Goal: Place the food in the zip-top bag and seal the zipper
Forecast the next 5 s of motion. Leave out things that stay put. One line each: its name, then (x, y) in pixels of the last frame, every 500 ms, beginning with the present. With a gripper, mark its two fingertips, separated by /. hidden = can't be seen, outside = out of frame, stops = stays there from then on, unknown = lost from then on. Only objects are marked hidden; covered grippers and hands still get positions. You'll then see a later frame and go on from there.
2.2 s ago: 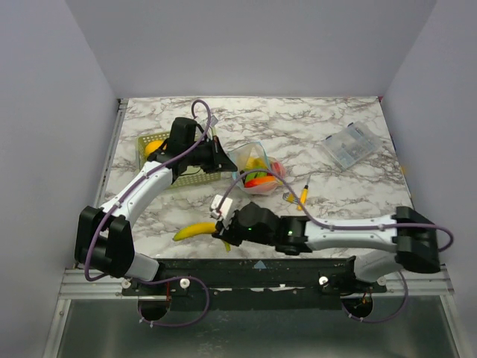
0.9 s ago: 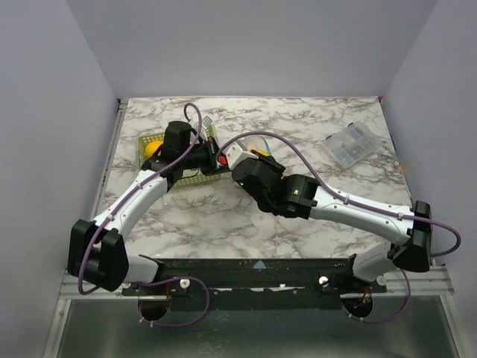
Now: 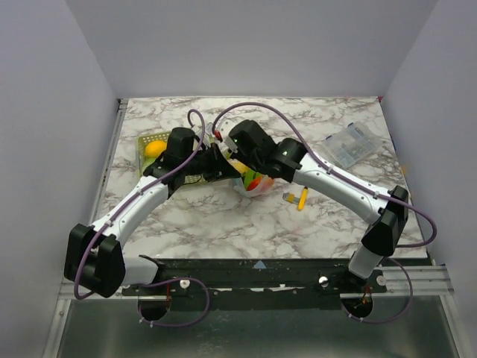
yellow banana: (241, 164) (248, 166) (247, 166) (247, 166) (247, 166) (244, 172) (242, 175) (243, 177) (241, 175) hidden hidden
clear zip-top bag with food: (253, 167) (254, 167) (254, 166) (254, 165) (253, 166) (248, 174) (243, 179) (245, 181) (245, 185) (246, 187) (246, 189)
robot's left gripper: (240, 174)/(241, 174) (241, 172)/(241, 172) (241, 171)/(241, 171) (241, 171)/(241, 171) (240, 172)/(240, 172) (225, 186)/(231, 189) (204, 170)/(217, 184) (261, 177)/(264, 199) (256, 185)/(257, 195) (251, 185)/(251, 185) (256, 184)/(256, 184)
robot's right gripper: (251, 156)/(255, 151) (239, 157)/(256, 145) (288, 158)/(303, 151) (279, 166)/(288, 158) (278, 166)/(278, 165) (273, 171)/(273, 171) (260, 180)/(260, 180) (262, 184)/(262, 184) (264, 188)/(264, 188) (268, 183)/(272, 175) (267, 191)/(270, 185)

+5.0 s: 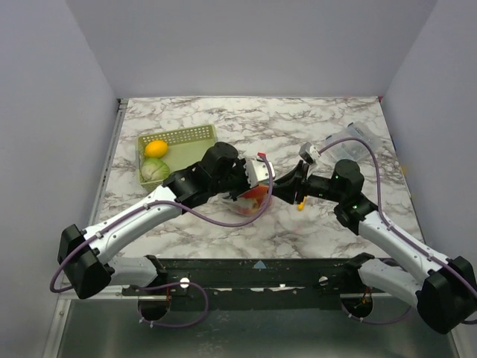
clear zip-top bag with food: (246, 189) (245, 193) (244, 194) (245, 197) (245, 198) (245, 199) stops
robot's left gripper: (256, 184)/(257, 185) (260, 180)/(263, 194) (259, 190)/(259, 190) (259, 192)/(259, 192) (260, 193)/(260, 193) (260, 193)/(260, 193) (260, 194)/(260, 194) (260, 195)/(260, 195) (259, 197)/(259, 197) stops
robot's right gripper: (267, 190)/(269, 185) (266, 190)/(266, 190) (267, 184)/(269, 180) (269, 180)/(272, 175) (263, 187)/(264, 185) (265, 189)/(267, 184) (267, 188)/(271, 182) (267, 189)/(269, 185) (266, 193)/(268, 188) (267, 191)/(267, 191) (262, 194)/(263, 192)

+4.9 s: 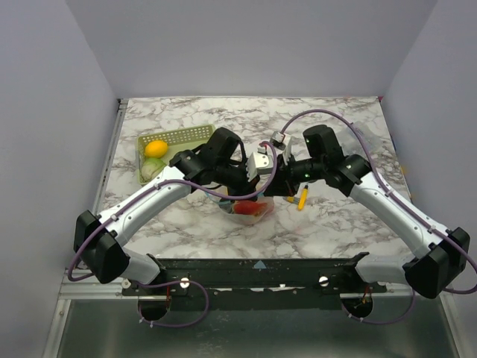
yellow banana: hidden hidden hidden hidden hidden (238, 197) (237, 197) (239, 198) (239, 200) (240, 206) (243, 209)
clear zip-top bag with food: (244, 202) (244, 202) (246, 204) (247, 204) (247, 205) (246, 206) (245, 206) (247, 206) (250, 206) (253, 210) (256, 211)
robot's left gripper: (258, 199)/(258, 199) (257, 197)/(257, 198) (259, 196)/(259, 197) (260, 195)/(260, 195) (261, 191)/(263, 201) (268, 191)/(268, 193) (268, 192)/(268, 193) (265, 194)/(265, 195) (262, 190)/(262, 191) (254, 194)/(254, 195) (241, 201)/(242, 202)
robot's right gripper: (264, 193)/(264, 193) (255, 192)/(256, 191) (261, 197)/(266, 190) (265, 198)/(266, 196) (264, 196)/(264, 196) (265, 197)/(265, 197) (265, 197)/(265, 197) (267, 195)/(267, 195) (274, 186)/(274, 186) (280, 185)/(280, 185) (286, 184)/(286, 184)

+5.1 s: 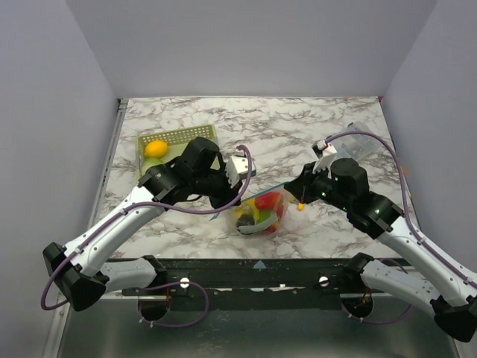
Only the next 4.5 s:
yellow banana: (244, 210) (244, 210) (244, 209) (242, 209) (239, 198) (259, 173) hidden hidden hidden hidden
clear zip-top bag with food: (256, 211) (256, 211) (256, 211) (253, 210) (251, 202) (260, 171) (266, 151) (266, 151) (271, 150) (271, 150)
robot's left gripper: (240, 201)/(240, 202) (228, 204)/(228, 205) (216, 205)/(216, 206) (209, 205)/(210, 206) (189, 189)/(201, 202) (186, 177)/(206, 196) (186, 173)/(210, 198) (186, 168)/(211, 193) (163, 160)/(193, 180) (135, 159)/(167, 170)
robot's right gripper: (287, 184)/(287, 184) (289, 183)/(289, 183) (289, 182)/(289, 182) (287, 183)/(287, 183) (281, 169)/(281, 169) (288, 141)/(288, 141) (295, 125)/(295, 125) (296, 124)/(304, 126) (324, 128)/(351, 130) (350, 152)/(377, 151)

